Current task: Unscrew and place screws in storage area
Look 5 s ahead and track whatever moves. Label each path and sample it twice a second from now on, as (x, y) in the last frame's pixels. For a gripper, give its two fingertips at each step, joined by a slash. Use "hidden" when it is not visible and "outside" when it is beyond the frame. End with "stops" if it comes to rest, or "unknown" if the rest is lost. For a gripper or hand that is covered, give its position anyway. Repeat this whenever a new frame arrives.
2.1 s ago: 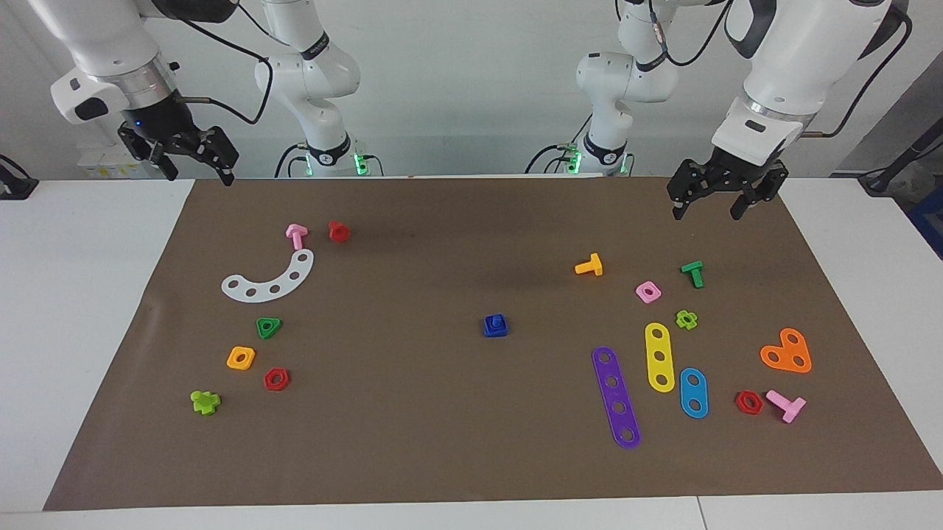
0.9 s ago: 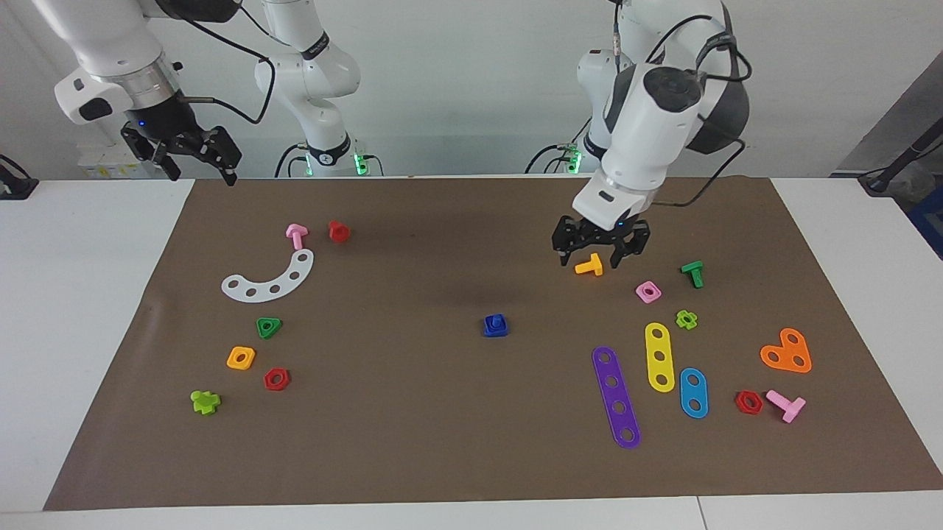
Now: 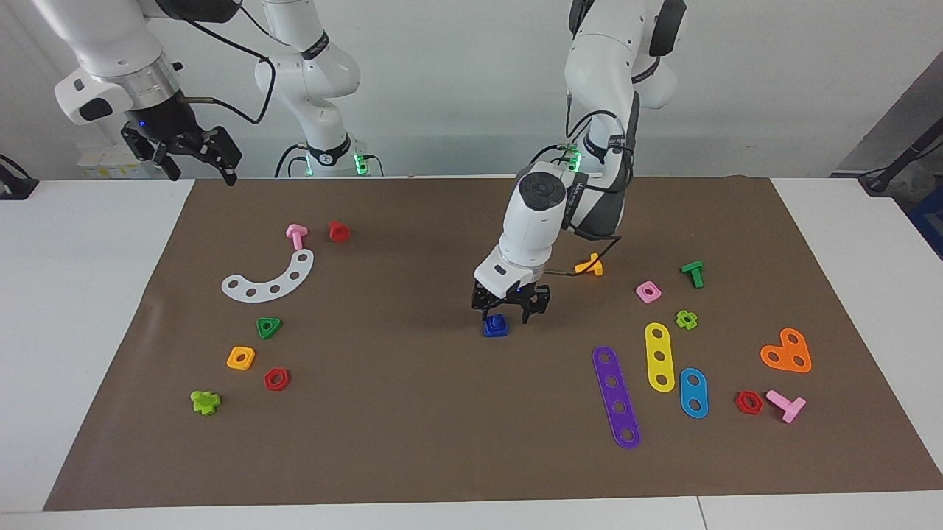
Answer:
blue square nut: (495, 322) (495, 322) (495, 322) (495, 322) (495, 322) (493, 323) (495, 323) (519, 328) (582, 340) (608, 325) (602, 317)
robot's left gripper: (485, 317)/(523, 320) (480, 320)/(512, 322) (480, 320)/(507, 322) (480, 320)/(507, 323) (481, 321)/(504, 323) (482, 322)/(502, 324) (479, 321)/(500, 323) (502, 324)/(524, 324) (577, 335)/(599, 337) (600, 317)/(620, 320) (589, 308)/(619, 313)
robot's right gripper: (178, 177)/(230, 182) (178, 177)/(231, 182) (180, 177)/(232, 182) (180, 177)/(232, 182) (181, 177)/(233, 182) (180, 175)/(232, 180) (182, 176)/(233, 180) (218, 194)/(270, 197) (347, 259)/(396, 263) (410, 306)/(455, 314) (426, 308)/(471, 315)

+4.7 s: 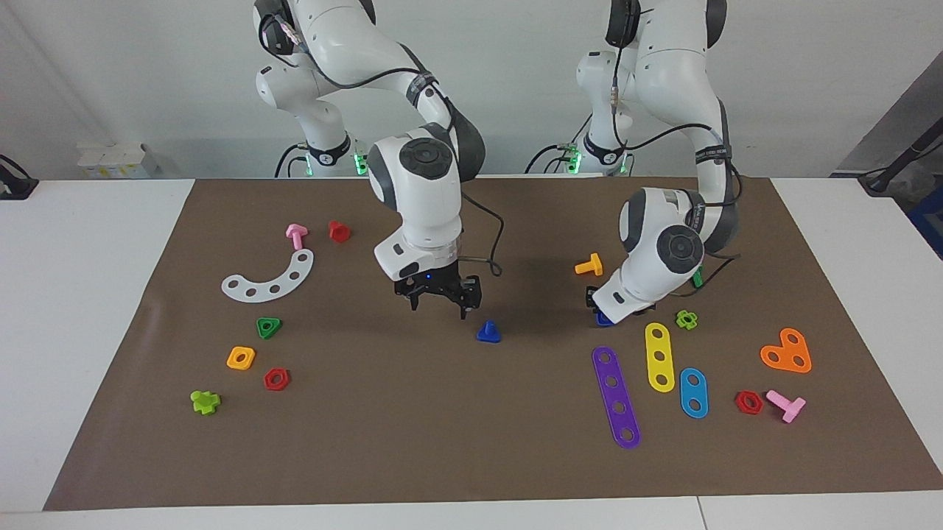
blue screw: (489, 333) (489, 333) (489, 333) (489, 333) (489, 333) (489, 333) (478, 328) (389, 310) (298, 312) (293, 320) (297, 323)
robot's left gripper: (596, 310)/(616, 313) (588, 310)/(627, 316) (612, 327)/(654, 332) (603, 334)/(646, 339) (618, 335)/(662, 341) (715, 297)/(764, 295) (736, 214)/(785, 212) (721, 215)/(768, 214) (727, 218)/(776, 216) stops
robot's right gripper: (416, 307)/(461, 316) (442, 309)/(487, 315) (470, 323)/(513, 326) (472, 321)/(510, 323) (480, 329)/(501, 329) (480, 331)/(497, 332) (482, 331)/(491, 332) (383, 306)/(392, 307) (291, 310)/(300, 311) (289, 317)/(297, 319) (293, 323)/(301, 324)

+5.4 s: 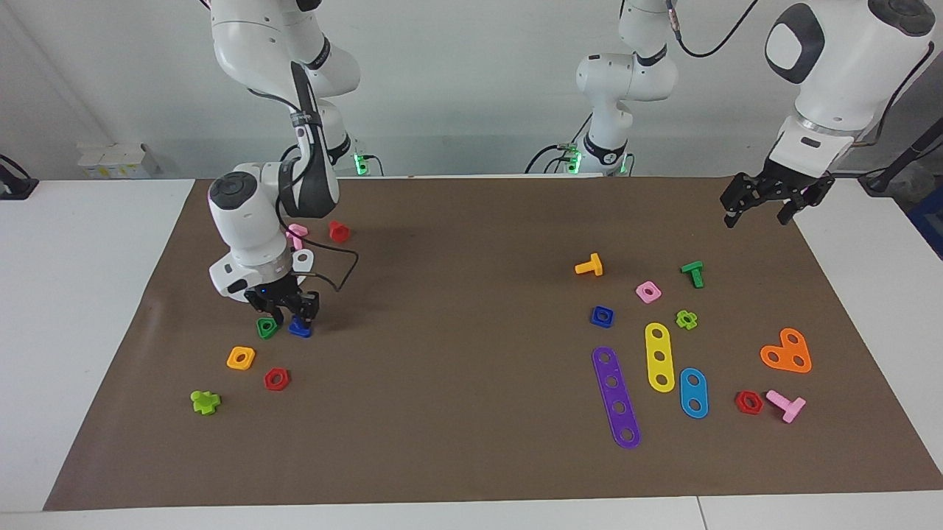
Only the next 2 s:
robot's right gripper: (280, 321)/(306, 324) (221, 249)/(267, 257) (191, 178)/(241, 180) (174, 183)/(225, 185) (185, 186)/(239, 188)

